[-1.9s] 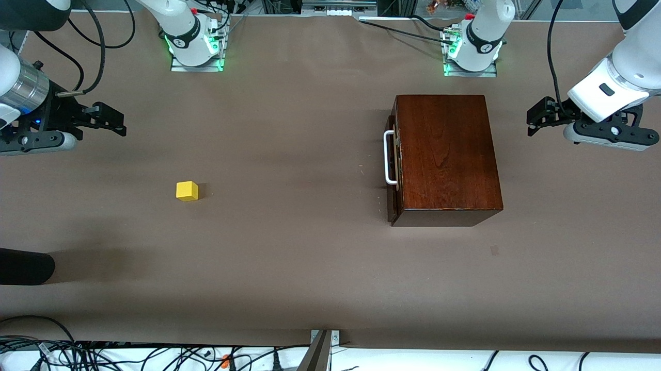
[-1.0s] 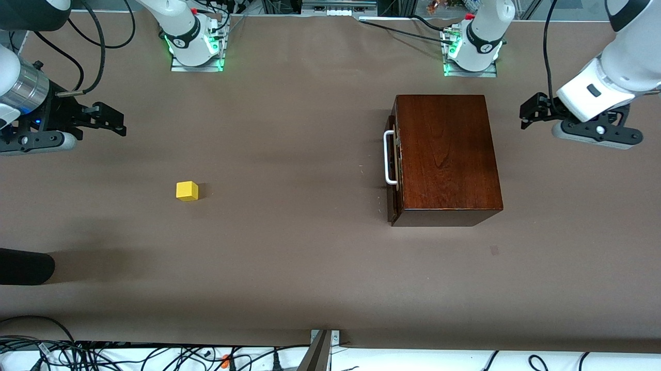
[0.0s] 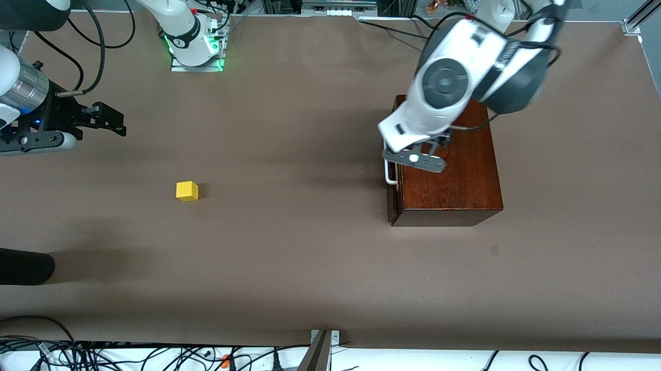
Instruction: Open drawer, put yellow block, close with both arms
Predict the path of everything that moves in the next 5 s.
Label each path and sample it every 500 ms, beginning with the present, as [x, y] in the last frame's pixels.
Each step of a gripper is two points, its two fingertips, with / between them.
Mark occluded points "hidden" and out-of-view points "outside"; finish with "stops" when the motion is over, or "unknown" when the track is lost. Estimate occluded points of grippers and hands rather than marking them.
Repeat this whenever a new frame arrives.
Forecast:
wooden drawer with white handle: [434, 158] [434, 158] [434, 158] [434, 158] [434, 158] [423, 158] [410, 158] [397, 158] stops
robot's left gripper: [395, 135]/[430, 143] [372, 145]/[405, 148] [364, 153]/[394, 153] [364, 158]/[393, 158] [363, 159]/[391, 159] [352, 159]/[381, 160] [336, 158]/[364, 160] [318, 157]/[347, 159] [326, 152]/[356, 153] [402, 146]/[440, 151] [494, 143]/[537, 150]
robot's right gripper: [83, 136]/[123, 132] [83, 136]/[123, 132] [83, 136]/[123, 132] [83, 136]/[123, 132] [83, 136]/[123, 132] [83, 136]/[123, 132] [83, 136]/[123, 132] [83, 136]/[122, 132] [78, 150]/[116, 148] [111, 173]/[145, 170] [146, 192]/[177, 189]

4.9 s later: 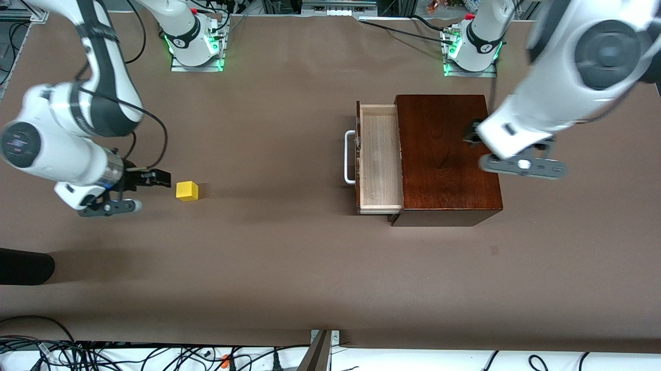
yellow block: [187, 191] [187, 191] [187, 191] [187, 191] [198, 194] [260, 183] [306, 164] [340, 145] [375, 127] [375, 135] [373, 144]
robot's left gripper: [472, 142]/[515, 148] [528, 148]/[570, 153] [525, 138]/[566, 143] [524, 138]/[565, 142] [526, 138]/[567, 141] [528, 135]/[569, 138] stops
robot's right gripper: [136, 187]/[168, 184] [160, 199]/[188, 197] [169, 195]/[194, 193] [177, 192]/[192, 190] [180, 198]/[196, 194] [246, 188]/[261, 177] [338, 142]/[348, 127] [367, 134]/[373, 119] [376, 130]/[380, 116] [375, 144]/[378, 130] [372, 152]/[374, 138]

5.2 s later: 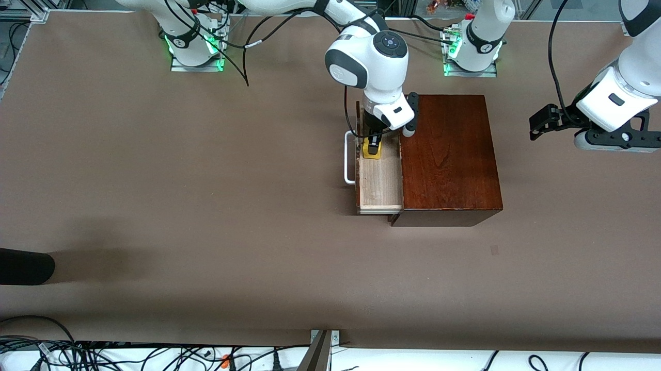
robot's right gripper: [372, 153]/[374, 139] [371, 155]/[374, 138] [371, 155]/[377, 130] [325, 165]/[343, 135] [171, 199]/[208, 172] [103, 146]/[145, 131] [81, 134]/[122, 129] [81, 134]/[122, 130] [78, 140]/[120, 137] stops

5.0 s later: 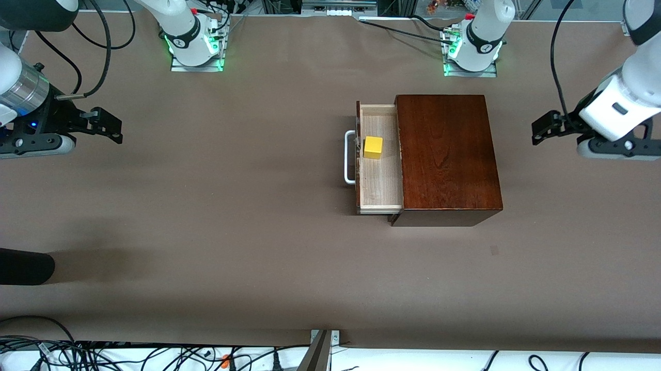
wooden drawer with white handle: [395, 158] [395, 158] [395, 158] [395, 158] [395, 158] [397, 158] [399, 158] [401, 158] [415, 158] [430, 158] [434, 158]
robot's left gripper: [535, 140]/[577, 142] [513, 135]/[553, 139] [434, 119]/[467, 133] [395, 120]/[416, 148] [366, 130]/[374, 163] [322, 135]/[321, 166] [342, 137]/[338, 166] [354, 139]/[348, 168] [363, 140]/[357, 168] [384, 138]/[379, 168] [386, 139]/[382, 168]

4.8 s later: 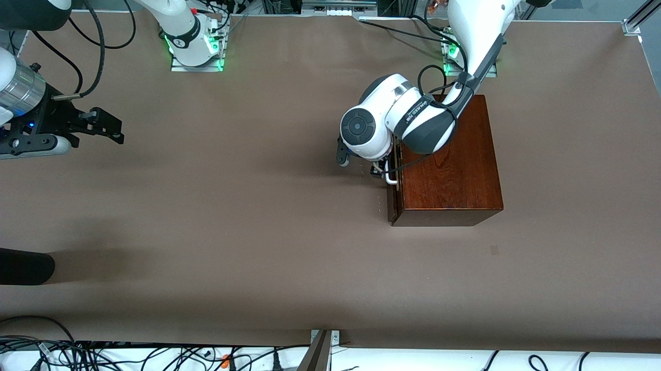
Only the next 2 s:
robot's left gripper: [388, 139]/[383, 168] [383, 135]/[383, 166] [426, 129]/[445, 160] [484, 131]/[519, 156] [539, 150]/[580, 157]

